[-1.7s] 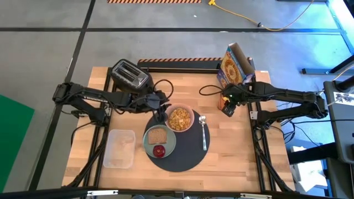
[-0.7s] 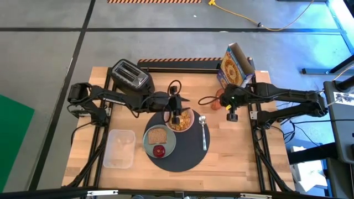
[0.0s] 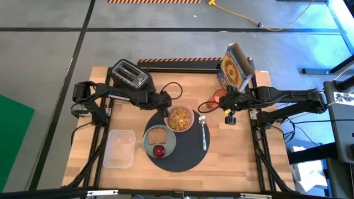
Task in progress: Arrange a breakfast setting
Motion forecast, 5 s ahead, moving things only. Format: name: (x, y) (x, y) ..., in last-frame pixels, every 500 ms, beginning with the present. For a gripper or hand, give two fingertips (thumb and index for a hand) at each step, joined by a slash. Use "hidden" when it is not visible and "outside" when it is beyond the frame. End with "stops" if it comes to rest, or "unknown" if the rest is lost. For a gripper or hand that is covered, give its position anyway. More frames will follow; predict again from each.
orange translucent cup: (217, 99) (216, 99) (212, 103) (202, 110) (194, 110) (192, 106) (191, 102) (189, 99) (186, 94) (185, 92) (178, 94)
pink bowl of cereal: (179, 118) (188, 123) stops
robot's left gripper: (162, 100)/(165, 104) (173, 112)/(174, 117) (173, 122)/(173, 128) (187, 100)/(187, 107) (196, 103)/(193, 108) (190, 99)/(187, 105) (188, 90)/(187, 96) (186, 84)/(187, 90) (181, 84)/(182, 88) (180, 83)/(180, 85) (175, 85)/(175, 85)
robot's right gripper: (219, 106)/(219, 106) (219, 106)/(219, 106) (216, 109)/(216, 109) (208, 115)/(208, 115) (202, 118)/(202, 118) (199, 114)/(199, 114) (196, 107)/(196, 107) (192, 107)/(192, 107) (189, 99)/(189, 99) (188, 100)/(188, 100) (189, 103)/(188, 100)

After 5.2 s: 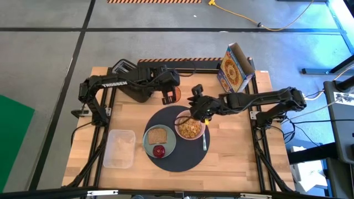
orange translucent cup: (173, 95) (172, 101) (171, 107) (171, 114) (170, 118) (167, 119) (165, 122) stops
pink bowl of cereal: (190, 124) (190, 124) (190, 126) (191, 130) stops
round dark placemat: (177, 139) (177, 139) (177, 141) (178, 145) stops
green plate: (159, 142) (159, 142) (160, 144) (161, 149) (161, 152) stops
slice of toast: (157, 136) (157, 136) (157, 139) (157, 144) (158, 147) stops
red apple: (159, 151) (159, 151) (159, 154) (161, 159) (162, 163) stops
hand on the left: outside outside outside outside outside (58, 9)/(56, 13) (132, 19)/(129, 22) (185, 23)/(183, 26) (227, 25)/(227, 29) (268, 26)/(270, 31) (285, 20)/(288, 25)
robot's left gripper: (172, 85)/(172, 85) (172, 95)/(172, 95) (172, 94)/(172, 94) (172, 102)/(172, 102) (170, 104)/(170, 104) (169, 108)/(169, 109) (164, 111)/(165, 114) (158, 104)/(160, 110) (145, 169)/(144, 174) (141, 167)/(141, 170) (145, 163)/(145, 166)
robot's right gripper: (189, 102)/(188, 99) (209, 93)/(209, 89) (214, 92)/(214, 87) (213, 94)/(213, 90) (212, 93)/(212, 89) (212, 93)/(212, 89) (212, 93)/(212, 89) (212, 94)/(212, 90) (215, 110)/(215, 106) stops

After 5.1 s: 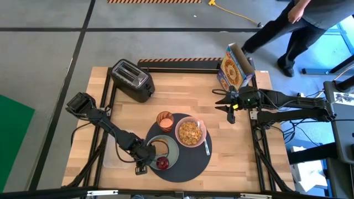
hand on the left: (289, 19)/(291, 23) (264, 6)/(263, 9) outside outside outside outside outside outside outside outside outside
robot's left gripper: (146, 161)/(146, 164) (150, 156)/(150, 158) (148, 141)/(149, 144) (155, 105)/(156, 108) (162, 97)/(162, 100) (143, 97)/(144, 100) (141, 103)/(141, 106) (140, 106)/(140, 109) (140, 106)/(140, 109) (140, 106)/(140, 109) (142, 110)/(142, 112)
robot's right gripper: (215, 107)/(216, 104) (215, 107)/(216, 103) (220, 105)/(220, 101) (226, 101)/(226, 101) (226, 110)/(226, 110) (233, 110)/(233, 110) (229, 110)/(229, 110) (228, 110)/(228, 110) (225, 112)/(225, 112) (222, 111)/(222, 111) (222, 109)/(222, 109)

